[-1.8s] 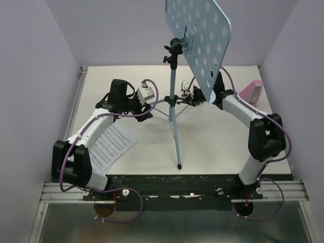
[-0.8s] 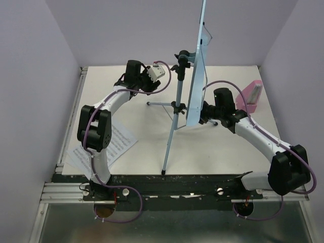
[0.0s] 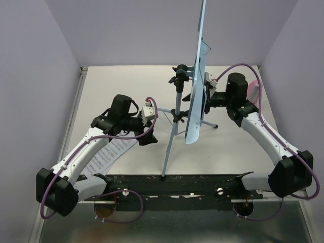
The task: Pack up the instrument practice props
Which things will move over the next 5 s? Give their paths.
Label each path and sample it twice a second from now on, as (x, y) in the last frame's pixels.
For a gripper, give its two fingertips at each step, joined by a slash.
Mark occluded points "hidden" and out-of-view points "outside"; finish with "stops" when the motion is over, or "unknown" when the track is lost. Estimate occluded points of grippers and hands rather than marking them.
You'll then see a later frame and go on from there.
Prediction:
light blue music stand: (183, 88) (182, 88) (176, 80) (174, 72) (184, 75) (186, 80) (180, 90) (175, 107) (174, 120) stops
robot's left gripper: (155, 127)/(158, 141) (159, 129)/(162, 142) (163, 121)/(167, 134) (164, 114)/(166, 120) (166, 110)/(166, 110) (163, 111)/(163, 111) (164, 126)/(164, 126) (163, 136)/(163, 136) (162, 144)/(162, 144) (166, 141)/(166, 141) (164, 140)/(164, 140)
robot's right gripper: (183, 114)/(182, 100) (171, 109)/(170, 105) (169, 92)/(169, 90) (173, 80)/(174, 78) (179, 72)/(181, 71) (180, 72)/(183, 73) (177, 91)/(180, 91) (171, 105)/(174, 105) (172, 116)/(174, 117) (175, 115)/(178, 115) (177, 97)/(186, 95)

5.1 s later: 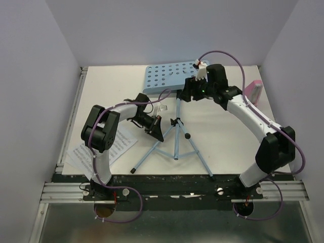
light blue music stand: (175, 119) (175, 119) (175, 119) (175, 119) (178, 118) (181, 119) (182, 119) (187, 120) (188, 123) stops
robot's left gripper: (163, 140)/(163, 140) (163, 140)/(163, 140) (164, 141)/(164, 141) (164, 141)/(164, 141) (168, 140)/(168, 140) (171, 140)/(171, 140) (170, 138)/(170, 138) (176, 135)/(176, 135) stops
robot's right gripper: (179, 97)/(188, 94) (178, 119)/(185, 113) (187, 122)/(192, 110) (186, 134)/(185, 117) (178, 131)/(178, 131) (179, 136)/(179, 136) (182, 135)/(182, 135) (183, 141)/(183, 141) (198, 153)/(194, 141) (209, 151)/(209, 134) (188, 120)/(199, 119)

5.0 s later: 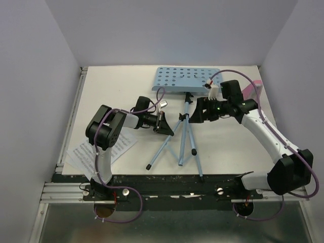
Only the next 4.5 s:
light blue music stand: (186, 124) (185, 124) (187, 124) (188, 124) (188, 123) (187, 122) (186, 121) (184, 120) (182, 118) (181, 118)
robot's left gripper: (174, 134)/(174, 134) (174, 134)/(174, 134) (175, 134)/(175, 134) (176, 135)/(177, 135) (175, 137)/(178, 138) (171, 133)/(174, 135) (166, 138)/(169, 140) (164, 136)/(167, 138) (159, 127)/(164, 131) (135, 91)/(145, 95)
robot's right gripper: (189, 121)/(199, 119) (183, 117)/(196, 121) (177, 123)/(190, 126) (178, 123)/(190, 126) (178, 123)/(190, 125) (177, 123)/(192, 126) (176, 129)/(187, 131) (178, 129)/(187, 130) (176, 124)/(191, 123) (187, 96)/(204, 91)

